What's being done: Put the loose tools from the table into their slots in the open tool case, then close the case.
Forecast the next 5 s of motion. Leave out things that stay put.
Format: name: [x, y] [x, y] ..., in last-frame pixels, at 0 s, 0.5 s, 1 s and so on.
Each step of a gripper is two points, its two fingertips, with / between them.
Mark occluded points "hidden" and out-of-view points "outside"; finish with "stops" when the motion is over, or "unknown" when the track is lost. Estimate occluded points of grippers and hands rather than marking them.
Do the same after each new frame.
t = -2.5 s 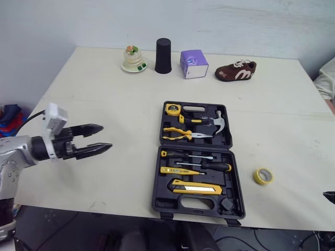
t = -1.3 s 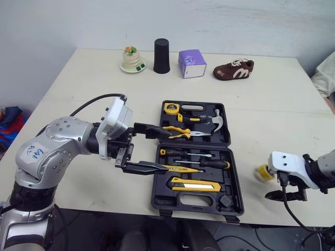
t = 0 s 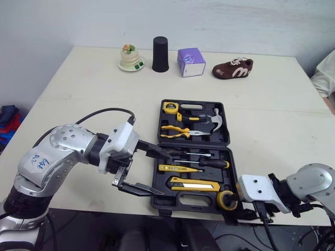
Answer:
left gripper: [172, 158]/[164, 194] [170, 157]/[162, 192] [168, 155]/[159, 190] [153, 144]/[151, 171] [155, 142]/[155, 149] [161, 141]/[161, 144] [162, 134]/[162, 138] [160, 124]/[160, 127] [166, 124]/[165, 128] [169, 125]/[167, 130] [168, 127]/[166, 131]
right gripper: [226, 198]/[230, 216] [224, 200]/[225, 212] [221, 202]/[220, 208] [235, 177]/[235, 180] [237, 154]/[237, 156] [236, 149]/[236, 151] [238, 141]/[233, 145] [238, 127]/[225, 134] [223, 129]/[220, 133] stops

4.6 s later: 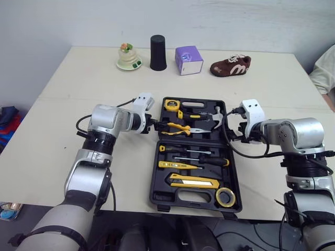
yellow tape roll: [226, 198] [225, 197] [226, 197] [228, 197] [225, 193] [218, 184] [214, 177] hidden hidden hidden hidden
black tool case: [195, 157] [194, 157] [195, 157] [196, 158] [197, 151] [197, 139] [197, 133] [191, 151] [192, 159] [194, 158] [199, 154]
left gripper: [170, 125]/[167, 130] [168, 127]/[166, 131] [168, 128]/[166, 132] [168, 129]/[166, 133] [166, 124]/[164, 129] [162, 116]/[162, 121] [153, 113]/[154, 119] [117, 130]/[126, 141] [127, 130]/[132, 137] [157, 120]/[158, 122] [167, 118]/[168, 120]
right gripper: [222, 130]/[220, 134] [221, 130]/[219, 134] [220, 130]/[218, 134] [219, 130]/[217, 134] [222, 127]/[221, 131] [229, 122]/[227, 126] [237, 126]/[234, 134] [248, 168]/[242, 190] [235, 196]/[232, 209] [221, 201]/[221, 204] [227, 191]/[227, 195]

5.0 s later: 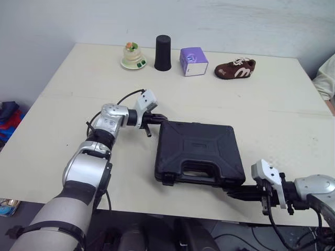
black tool case: [199, 154] [207, 165] [207, 166] [207, 166] [206, 166] [206, 166] [204, 166] [202, 166] [201, 166] [202, 167] [205, 167]
left gripper: [167, 118]/[168, 120] [161, 159]/[160, 162] [203, 147]/[202, 150] [237, 139]/[236, 141] [238, 144]/[237, 146] [239, 149]/[238, 151] [239, 149]/[238, 151] [240, 148]/[239, 151] [240, 148]/[239, 151] [223, 164]/[222, 166] [217, 186]/[214, 188]
right gripper: [227, 191]/[227, 195] [240, 172]/[240, 174] [248, 165]/[248, 167] [254, 159]/[254, 161] [252, 157]/[251, 159] [249, 155]/[249, 157] [247, 154]/[246, 156] [245, 153]/[244, 155] [243, 152]/[243, 155] [244, 177]/[243, 180] [236, 201]/[236, 204]

